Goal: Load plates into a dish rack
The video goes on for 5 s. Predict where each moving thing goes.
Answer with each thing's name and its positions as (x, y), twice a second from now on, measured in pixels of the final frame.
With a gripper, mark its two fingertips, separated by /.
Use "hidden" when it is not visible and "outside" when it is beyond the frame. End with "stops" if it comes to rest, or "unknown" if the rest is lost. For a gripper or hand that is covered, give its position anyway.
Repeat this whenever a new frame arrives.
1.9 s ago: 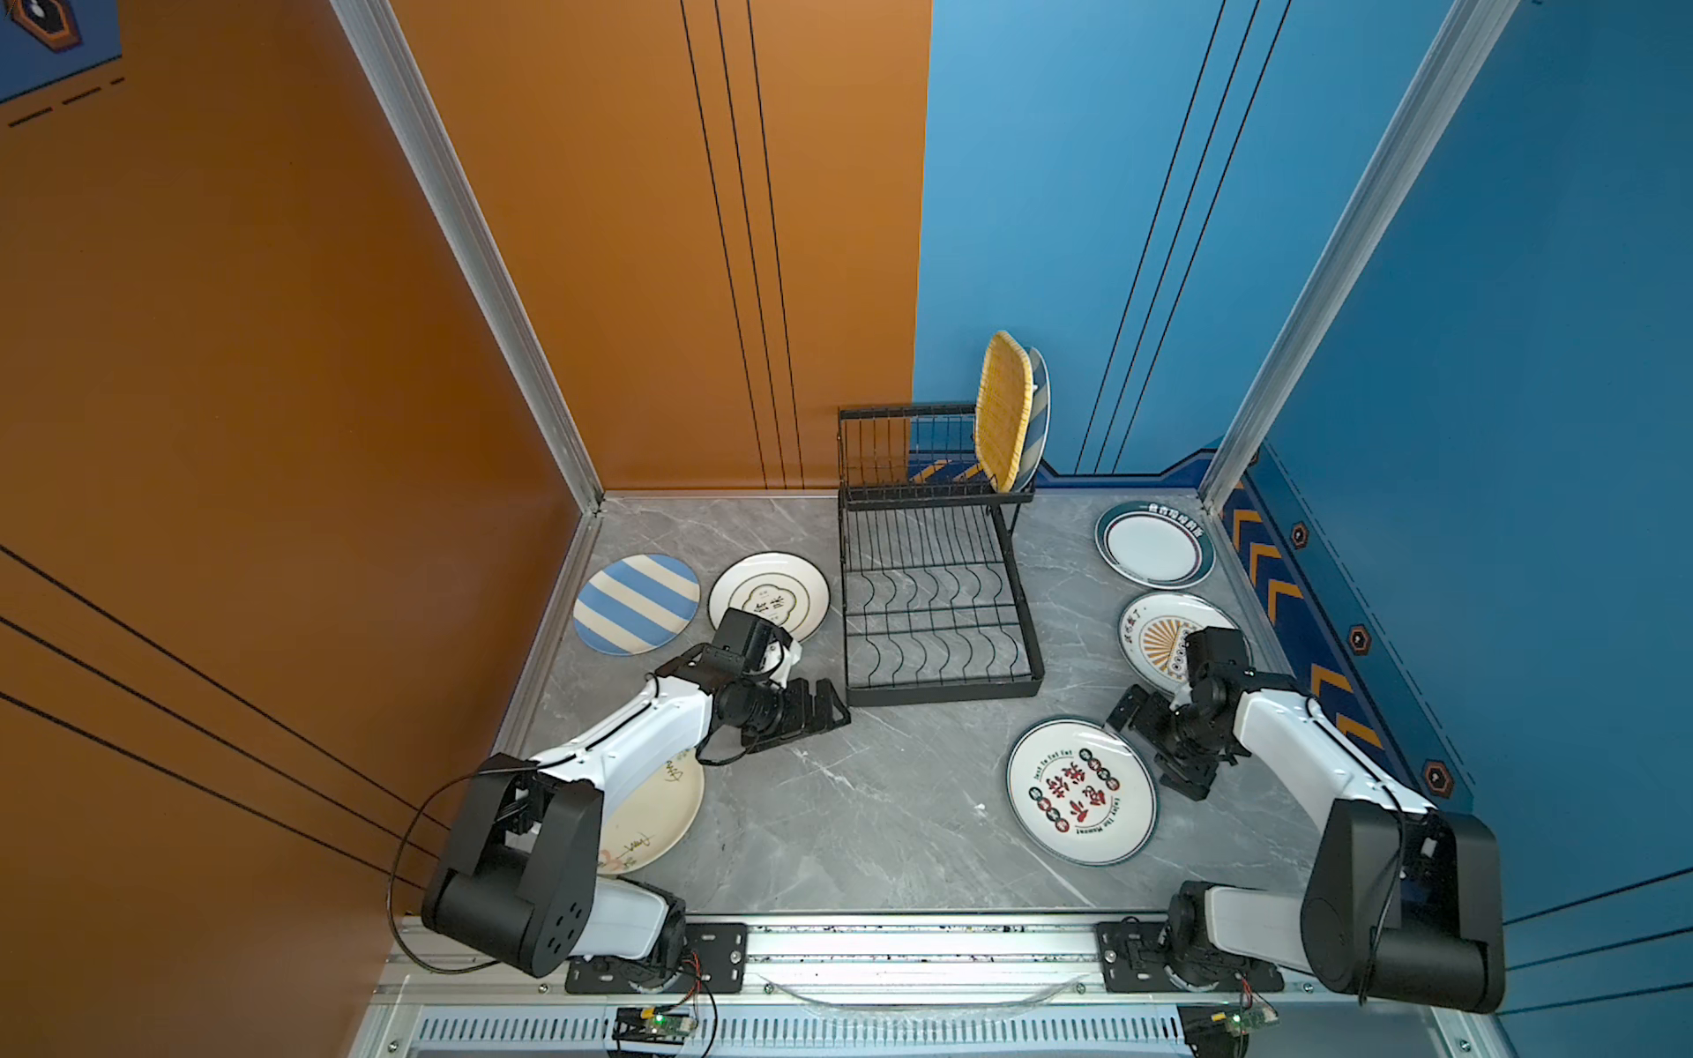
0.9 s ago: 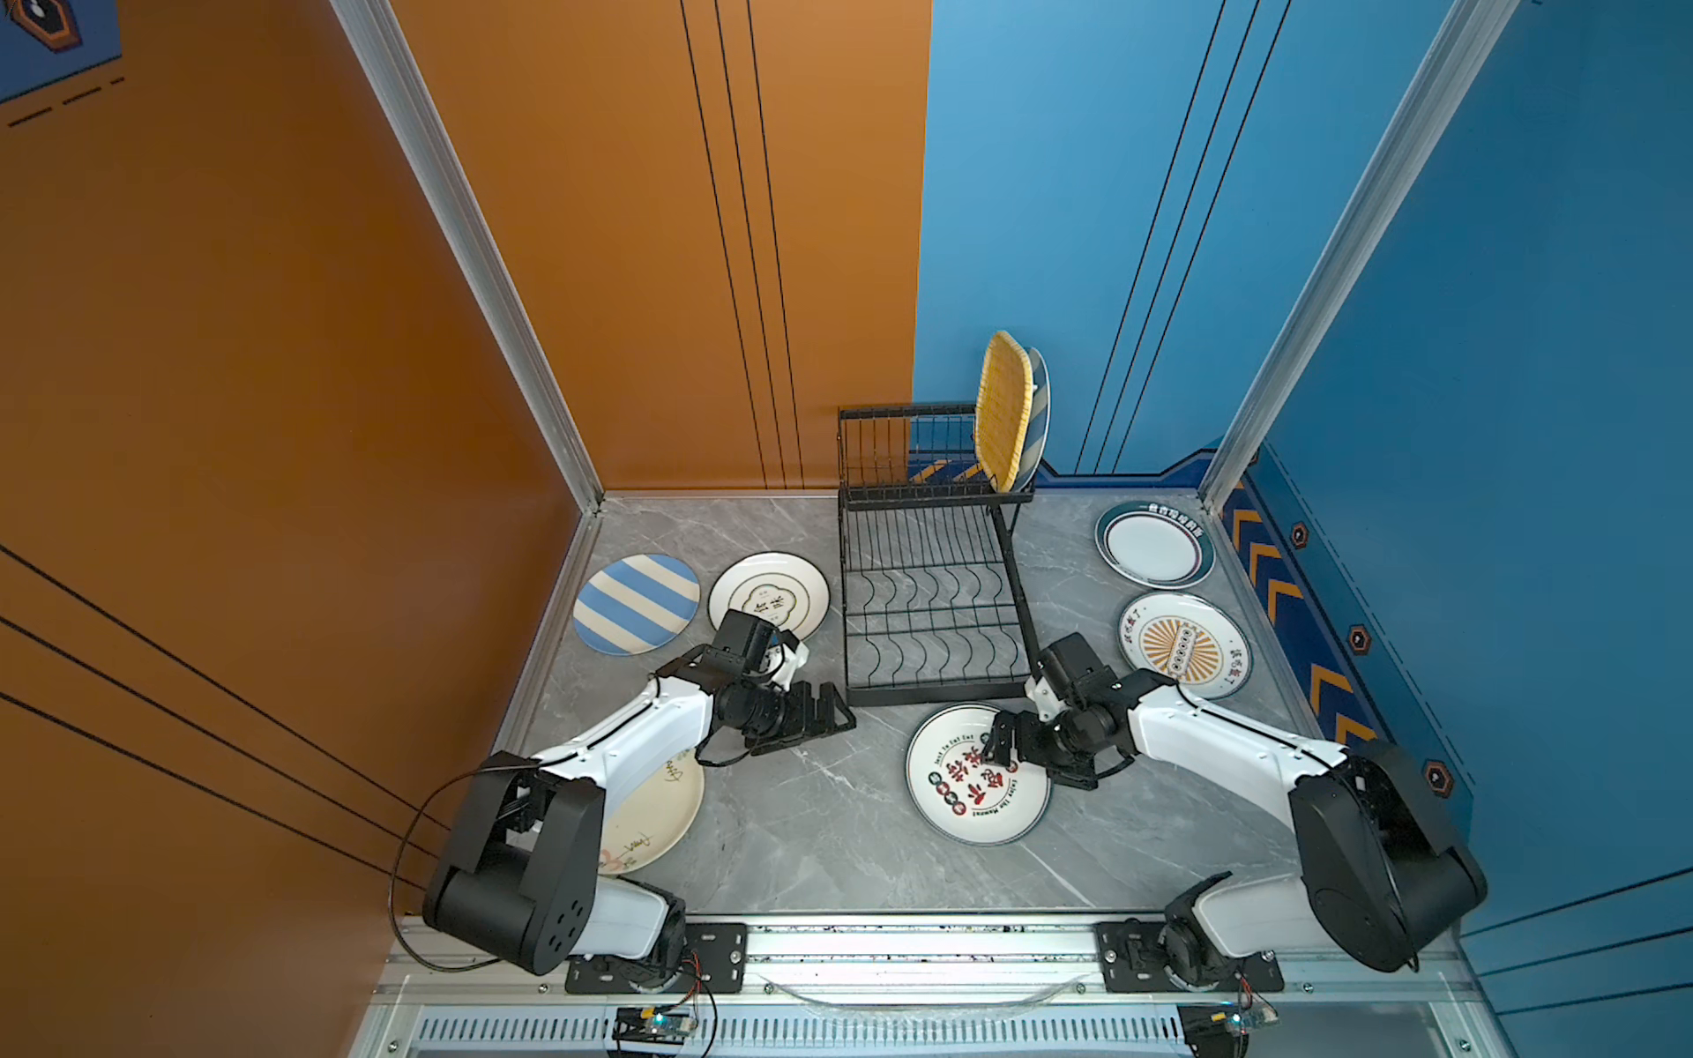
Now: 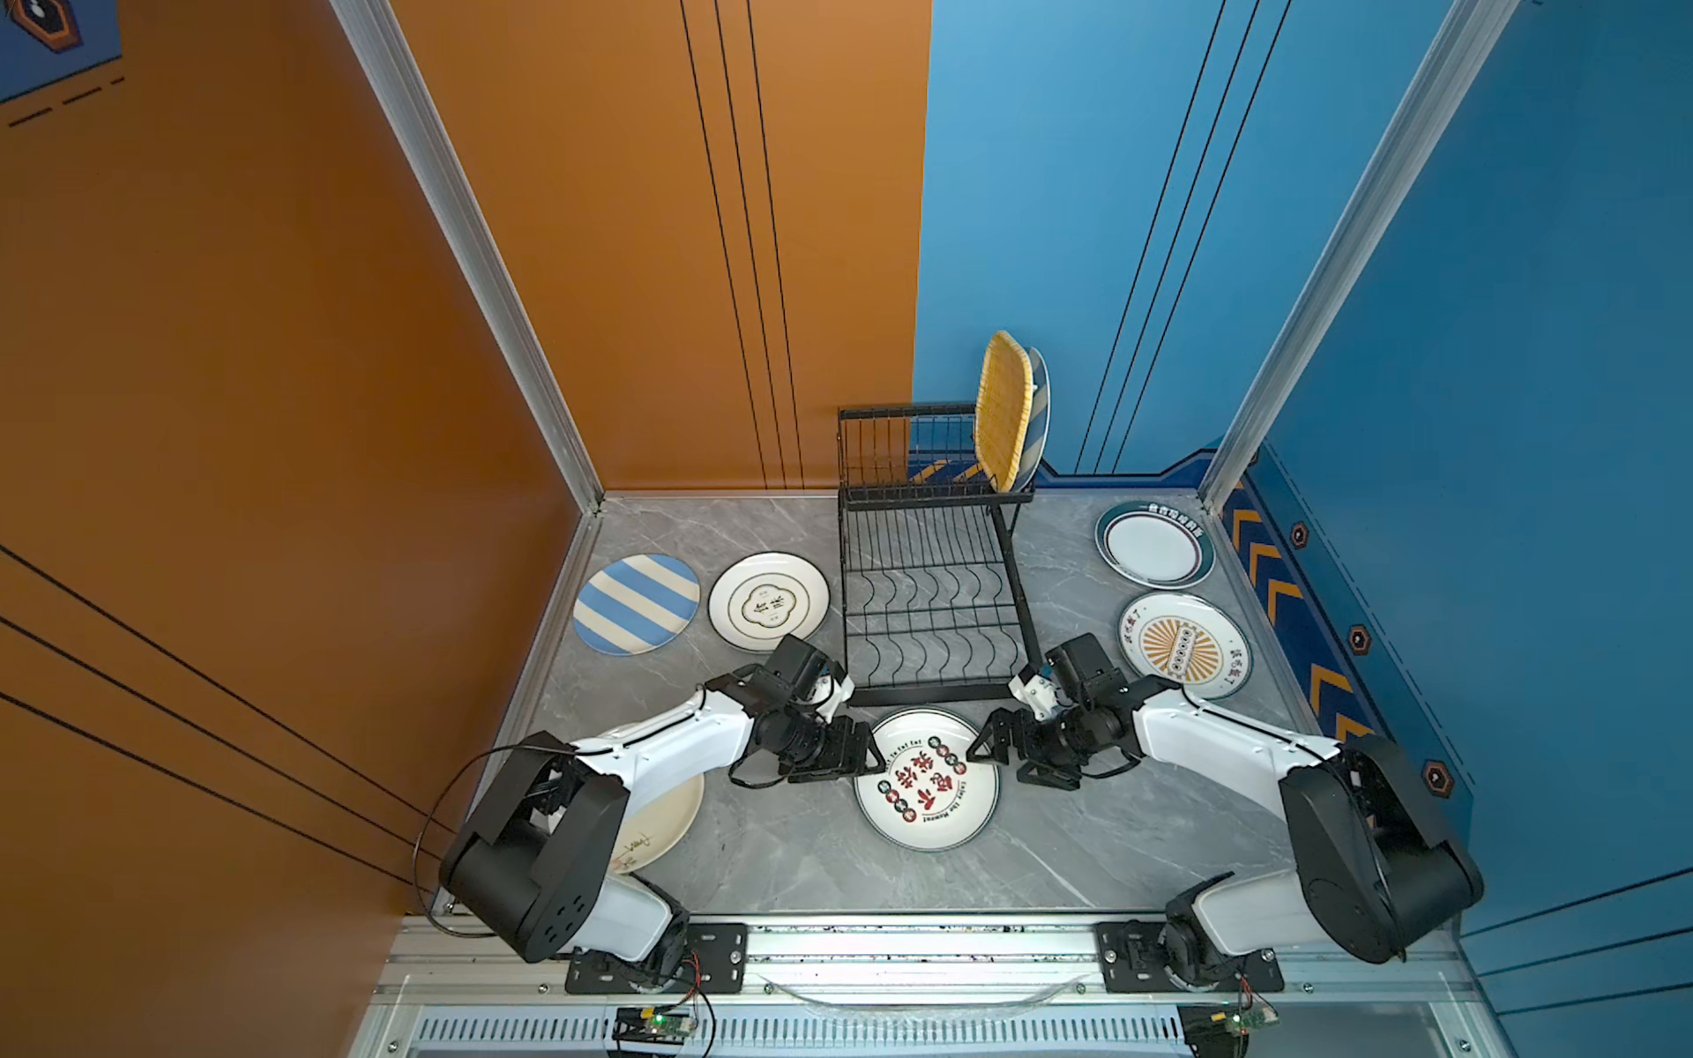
white plate with red characters: (926, 778) (926, 778) (926, 778) (926, 779) (927, 782) (948, 720) (981, 616) (961, 473) (960, 398) stops
robot's left gripper: (841, 774)/(884, 768) (858, 777)/(892, 772) (866, 777)/(889, 773) (867, 777)/(889, 773) (860, 775)/(891, 769) (832, 756)/(880, 745) (824, 741)/(877, 728) stops
robot's right gripper: (968, 759)/(1017, 778) (957, 759)/(995, 775) (943, 760)/(976, 773) (956, 776)/(973, 783) (960, 773)/(962, 774) (989, 761)/(992, 762) (1026, 619)/(1029, 620) (1008, 459)/(1013, 460) (982, 407)/(988, 407) stops

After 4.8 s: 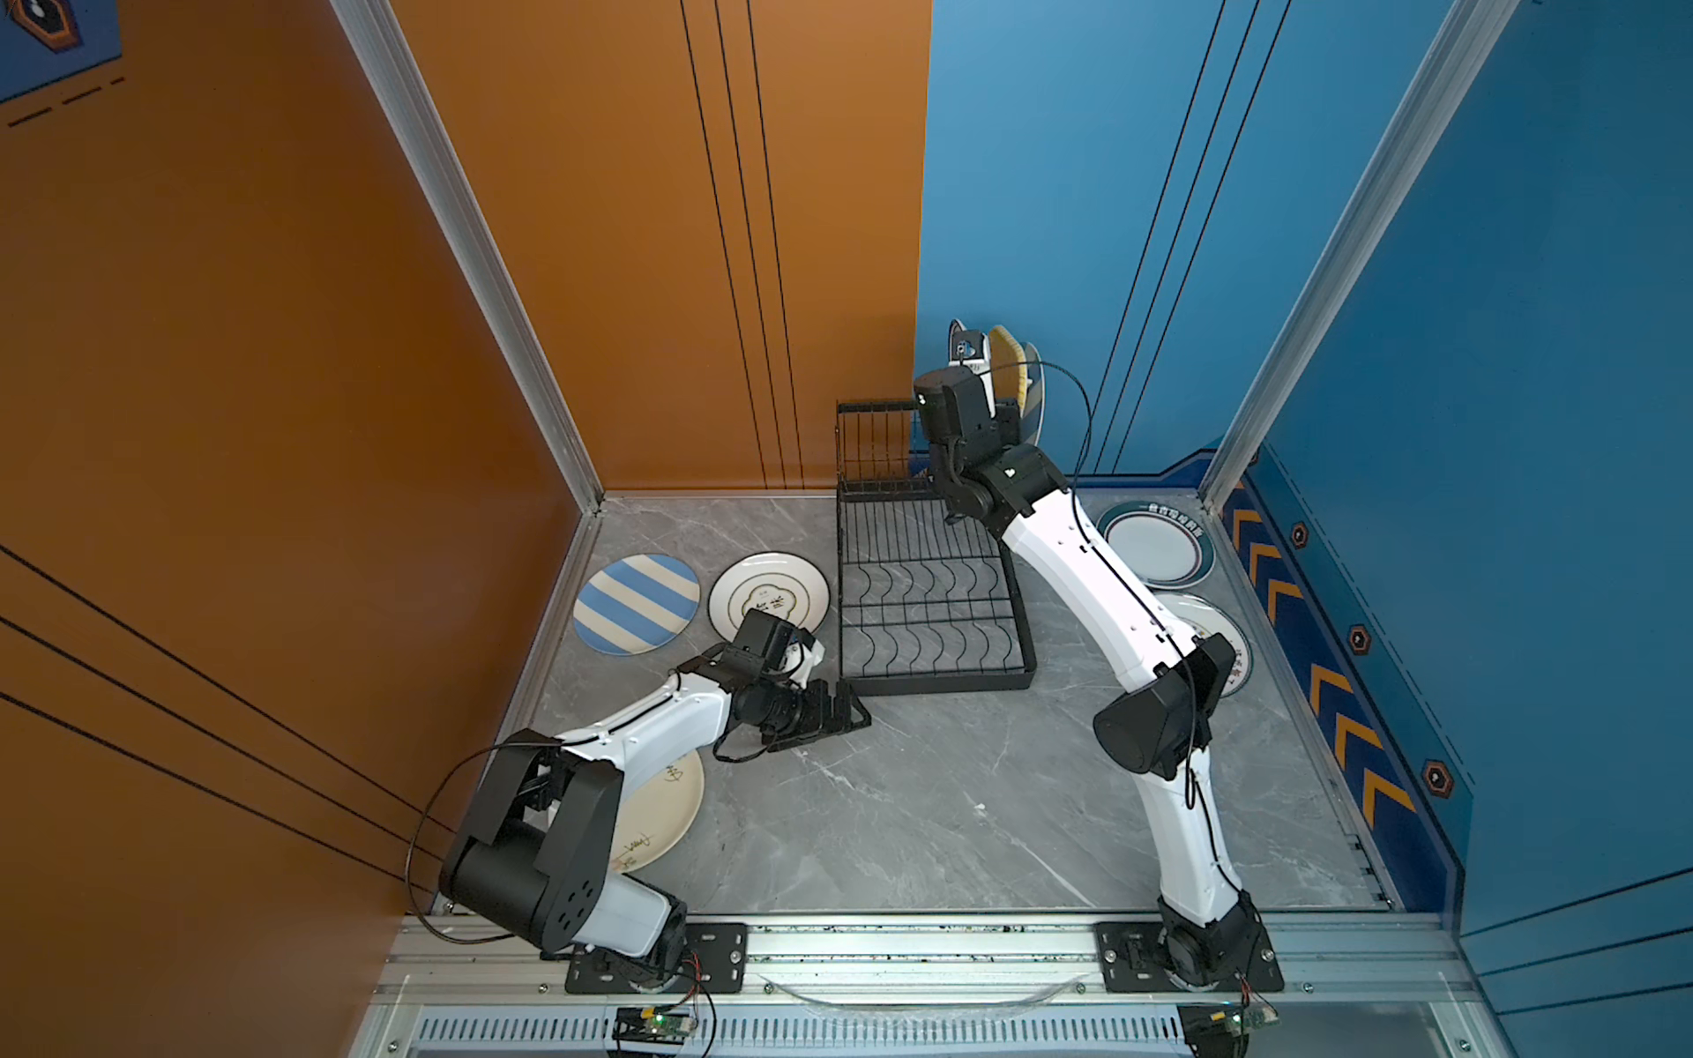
robot's left gripper: (817, 736)/(869, 721) (814, 734)/(866, 719) (813, 734)/(863, 718) (811, 732)/(862, 717) (806, 726)/(857, 710) (741, 734)/(800, 711) (631, 744)/(686, 708) (556, 770)/(605, 722) (542, 788)/(587, 734) (553, 789)/(596, 736) (570, 780)/(614, 731)
robot's right gripper: (989, 402)/(994, 402) (994, 400)/(998, 400) (986, 416)/(990, 416) (984, 414)/(1004, 413) (966, 413)/(1001, 412) (965, 428)/(1019, 428) (966, 565)/(1034, 566) (978, 589)/(1050, 595) (975, 592)/(1048, 598) (994, 588)/(1067, 597) (999, 586)/(1073, 596)

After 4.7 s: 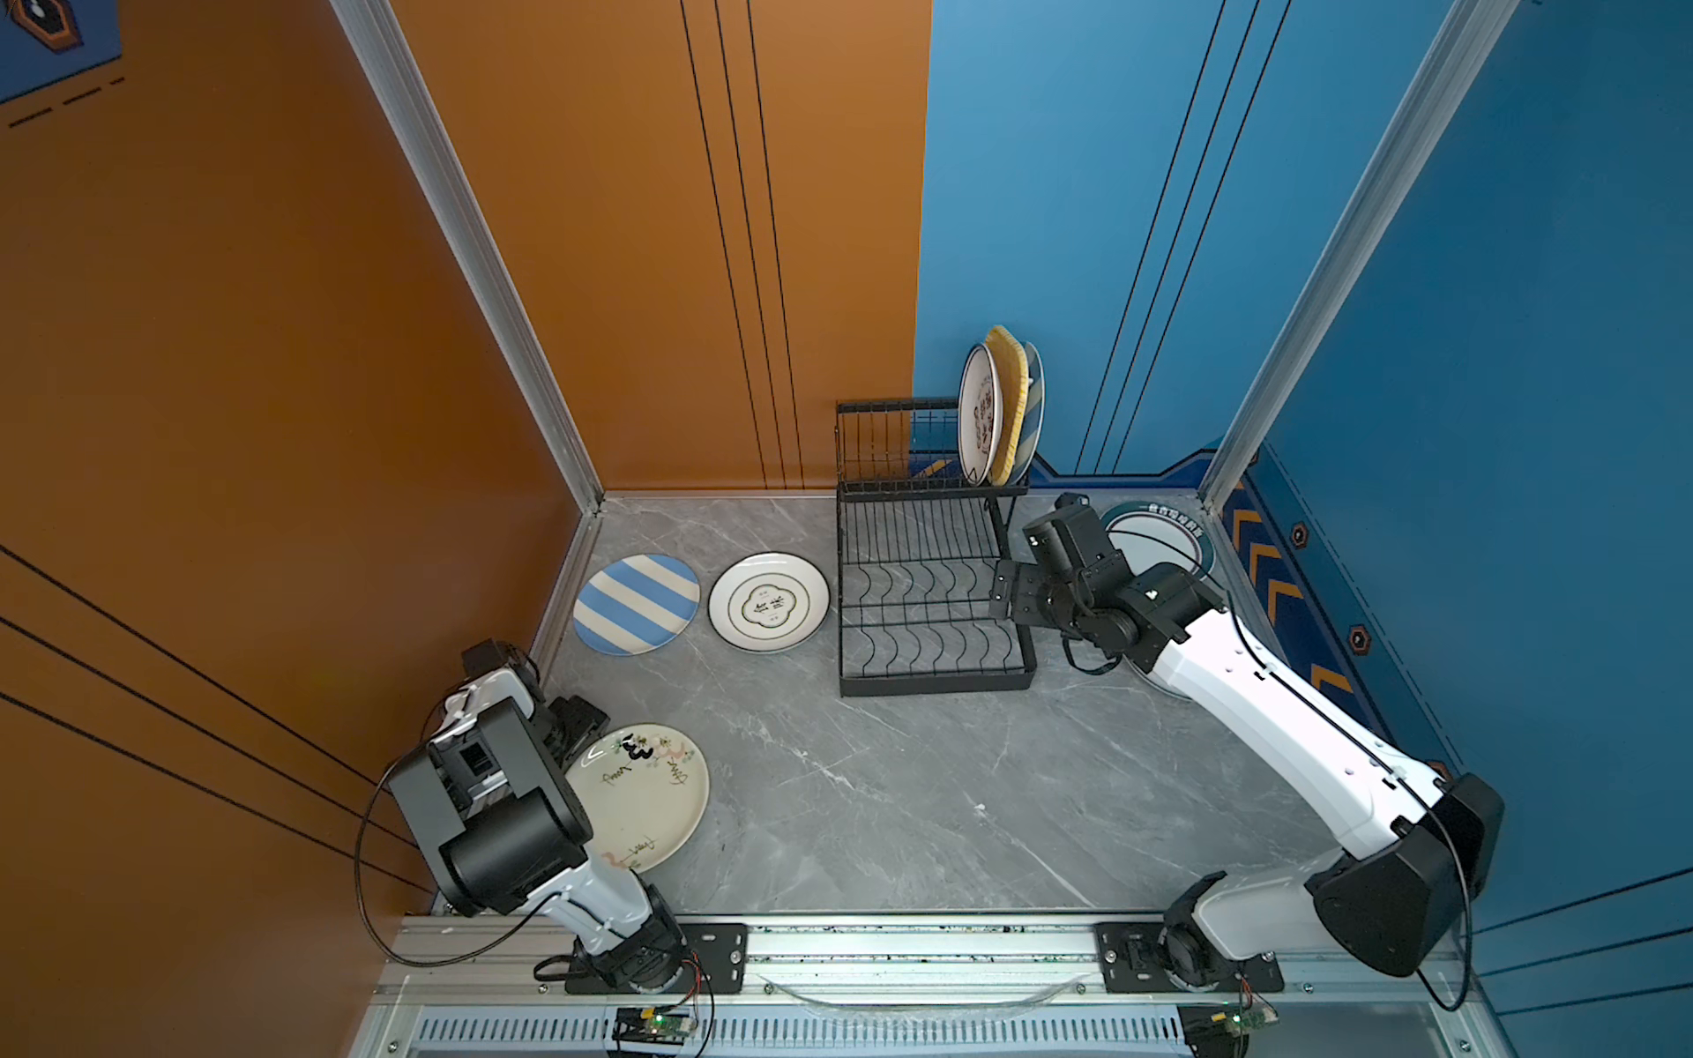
cream floral plate: (632, 799) (652, 797) (682, 799) (721, 812) (746, 821) (761, 829) (796, 833) (832, 831) (862, 829) (875, 828) (889, 826)
robot's left gripper: (558, 788)/(601, 736) (578, 775)/(623, 728) (621, 770)/(668, 727) (679, 774)/(726, 734) (663, 807)/(714, 753) (689, 814)/(743, 763) (714, 820)/(772, 776) (734, 830)/(800, 801) (803, 804)/(865, 784) (799, 819)/(837, 805) (828, 821)/(846, 814)
robot's right gripper: (997, 586)/(1070, 596) (1001, 590)/(1074, 601) (1000, 593)/(1073, 604) (1000, 602)/(1073, 613) (1009, 609)/(1082, 620) (1017, 606)/(1090, 620) (1012, 611)/(1084, 624) (1017, 610)/(1089, 623) (1025, 620)/(1096, 634) stops

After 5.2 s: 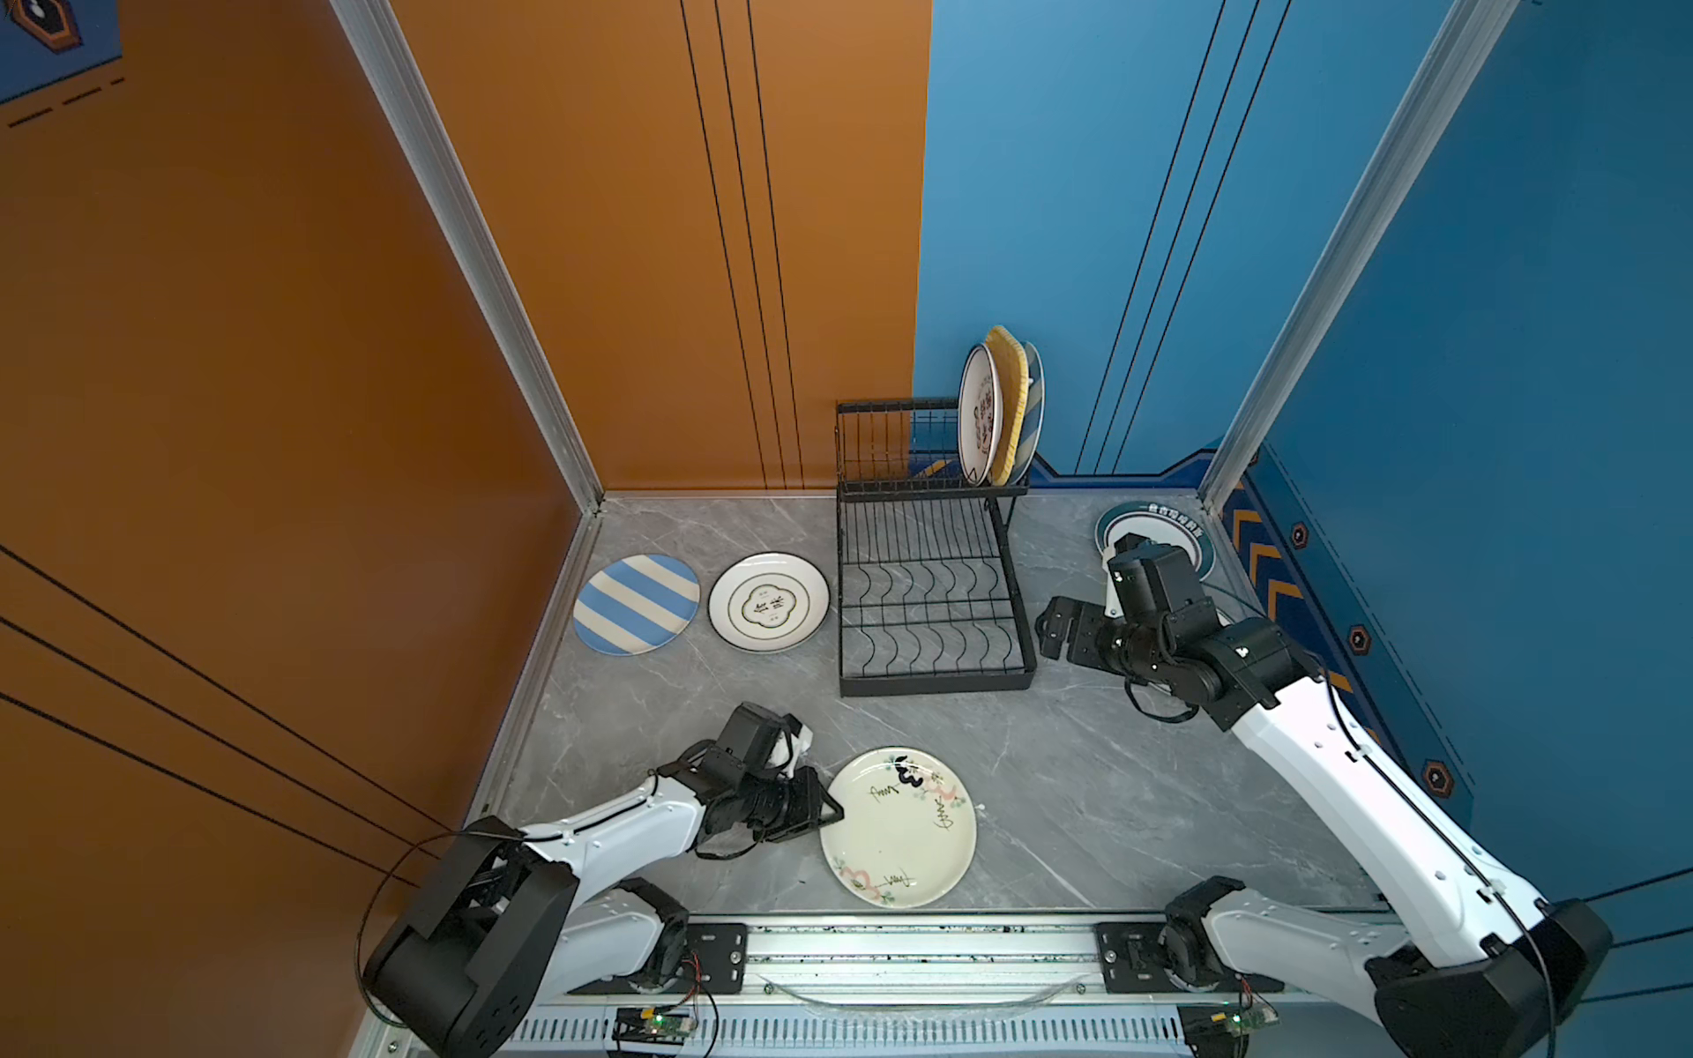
cream floral plate: (897, 825) (905, 825) (918, 798) (940, 739) (943, 712) (943, 694) (948, 623) (949, 507) (946, 431) (942, 398) (949, 397)
robot's left gripper: (832, 821)/(842, 817) (841, 818)/(846, 816) (858, 783)/(861, 782) (873, 727)/(875, 725) (878, 704)/(881, 702) (869, 695)/(877, 688) (830, 667)/(869, 648) (817, 674)/(864, 655) stops
robot's right gripper: (1038, 624)/(1108, 641) (1038, 645)/(1106, 663) (1014, 681)/(1074, 702) (979, 692)/(1019, 715) (969, 689)/(984, 703) (968, 685)/(971, 688) (992, 618)/(998, 620) (983, 497)/(991, 497) (972, 415)/(980, 414) (960, 384)/(968, 383) (970, 387)/(979, 386)

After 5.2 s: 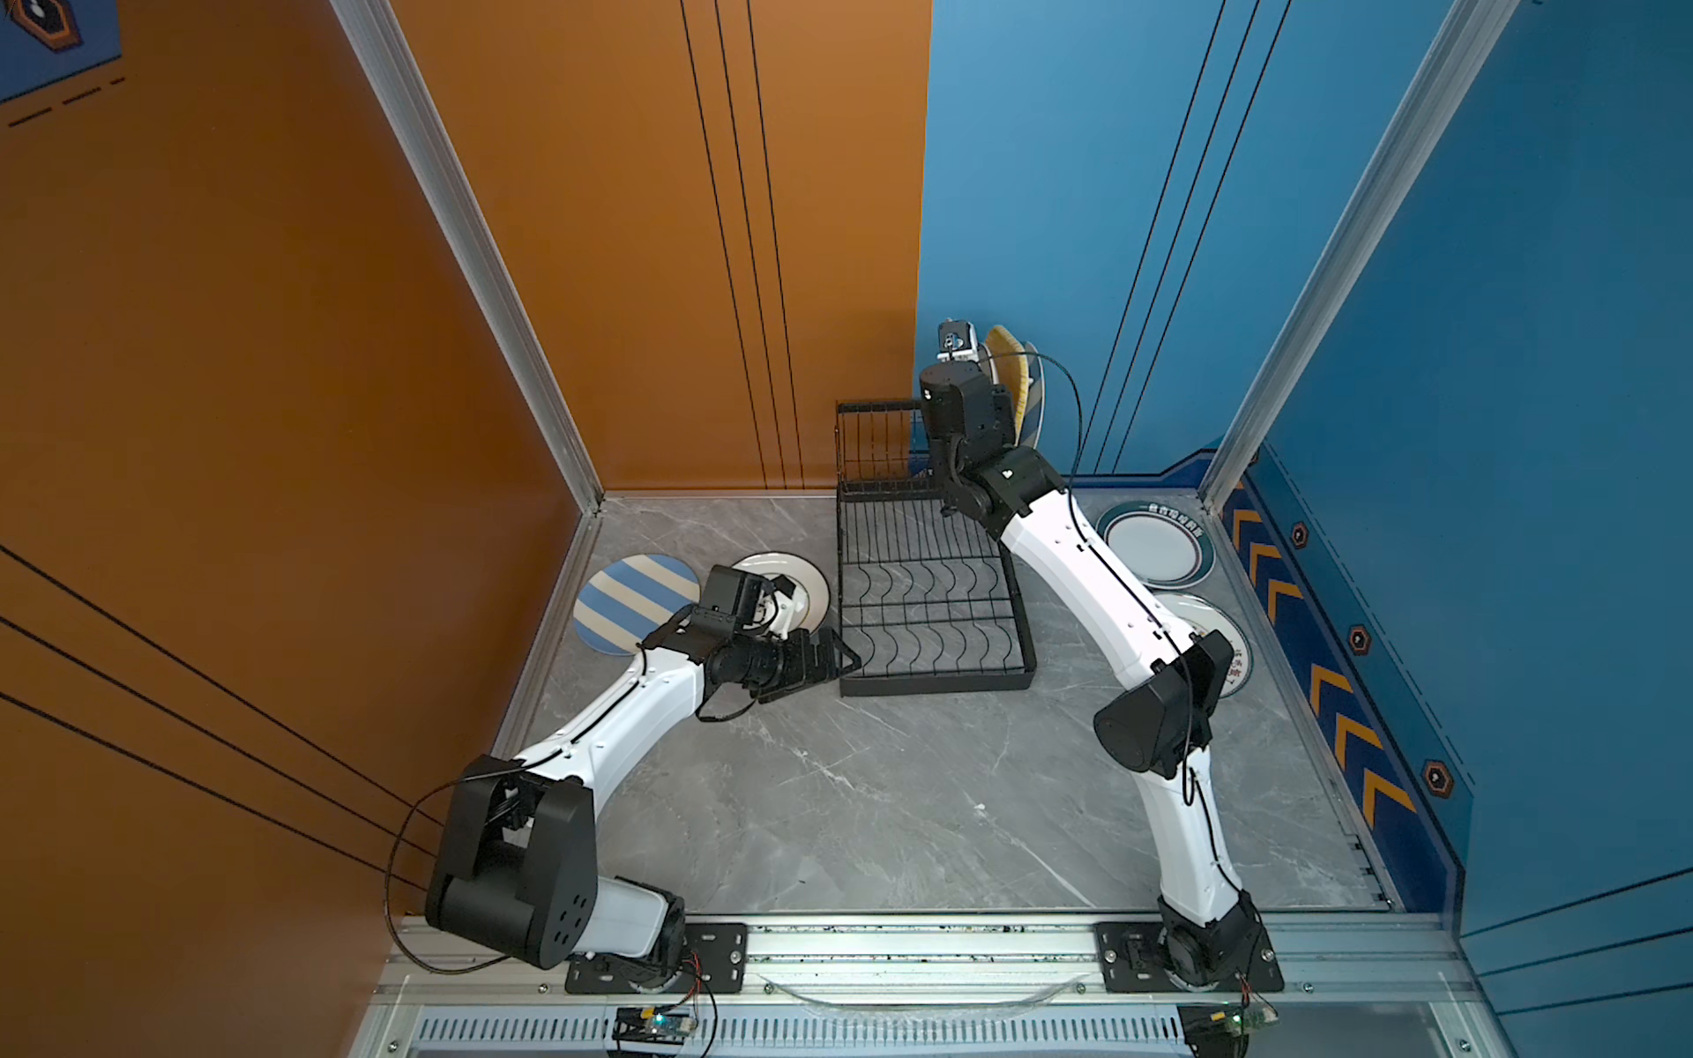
robot's right gripper: (976, 386)/(984, 385) (977, 397)/(985, 396) (965, 408)/(985, 407) (954, 396)/(995, 394) (990, 453)/(1047, 455) (1096, 595)/(1151, 618) (1169, 656)/(1206, 702) (1192, 672)/(1209, 716) (1195, 671)/(1204, 702) (1195, 674)/(1197, 686) (1191, 677)/(1191, 679)

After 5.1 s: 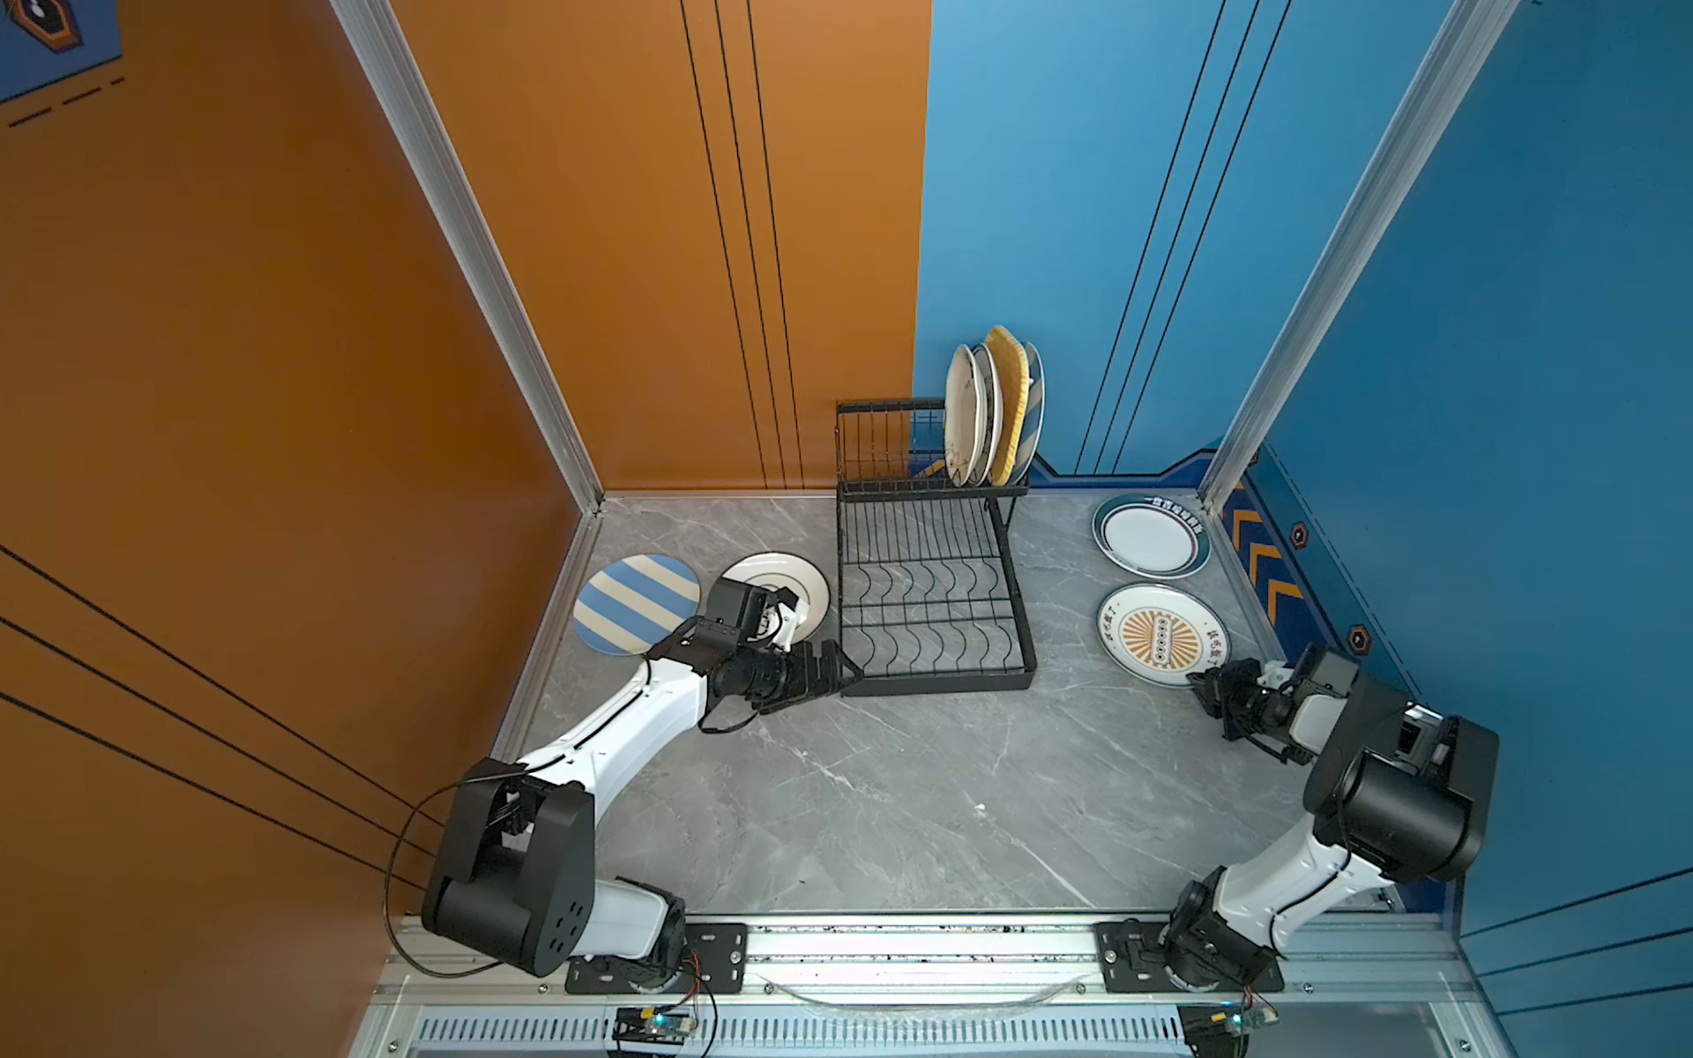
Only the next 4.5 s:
orange sunburst plate: (1164, 635) (1148, 624) (1034, 614) (956, 617) (922, 611) (910, 610) (912, 615) (906, 609) (928, 588) (934, 506)
robot's left gripper: (812, 692)/(860, 676) (821, 694)/(869, 680) (852, 669)/(892, 658) (874, 640)/(899, 632) (873, 627)/(888, 620) (873, 619)/(875, 618) (875, 629)/(878, 627) (872, 636)/(882, 627) (835, 635)/(864, 618) (806, 640)/(847, 622)
robot's right gripper: (1190, 678)/(1190, 680) (1180, 667)/(1180, 669) (1081, 648)/(1082, 650) (1001, 644)/(1002, 646) (969, 633)/(971, 635) (954, 627)/(962, 637) (942, 610)/(951, 621) (941, 606)/(943, 608) (968, 582)/(971, 583) (975, 499)/(980, 499)

